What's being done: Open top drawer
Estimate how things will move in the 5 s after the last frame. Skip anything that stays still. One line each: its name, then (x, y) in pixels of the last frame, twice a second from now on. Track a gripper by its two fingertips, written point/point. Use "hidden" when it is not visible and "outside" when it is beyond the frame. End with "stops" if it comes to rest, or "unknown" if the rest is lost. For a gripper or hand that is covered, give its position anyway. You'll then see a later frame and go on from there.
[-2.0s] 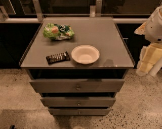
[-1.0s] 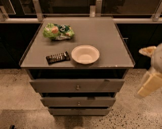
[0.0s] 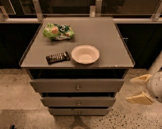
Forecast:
robot gripper with yellow fingers: (131, 81)/(126, 99) (127, 84)/(123, 97) (122, 87)/(121, 94) (119, 89)/(119, 91) (117, 86)/(117, 88) (114, 84)/(114, 86) (109, 82)/(109, 84) (106, 78)/(105, 80) (101, 72)/(100, 73) (102, 72)/(101, 73) (101, 73)/(100, 75)

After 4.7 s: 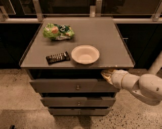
robot gripper with yellow fingers: (102, 72)/(101, 74) (101, 74)/(100, 75) (99, 73)/(99, 74) (98, 71)/(98, 73) (99, 72)/(98, 74) (99, 73)/(99, 75) (100, 75)/(99, 77) (101, 78)/(100, 80) (105, 82)/(105, 84) (105, 82)/(104, 84) (105, 77)/(105, 79)

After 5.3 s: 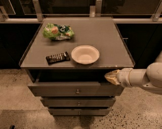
gray top drawer: (77, 84) (77, 84) (77, 84) (77, 84) (77, 85) (77, 86) (77, 88) (77, 90) (77, 91) (77, 94) (76, 96)
robot gripper with yellow fingers: (105, 75)/(105, 76) (104, 75)/(104, 77) (102, 78)/(101, 79) (100, 77)/(100, 79) (99, 77)/(99, 79) (100, 79)/(99, 81) (102, 82)/(100, 84) (102, 84)/(101, 86) (103, 86)/(102, 88) (104, 89)/(104, 91) (107, 92)/(107, 94)

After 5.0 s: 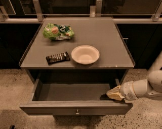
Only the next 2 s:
robot gripper with yellow fingers: (107, 92)/(107, 94) (112, 88)/(111, 91) (114, 87)/(113, 90) (114, 87)/(112, 91) (115, 84)/(110, 96)

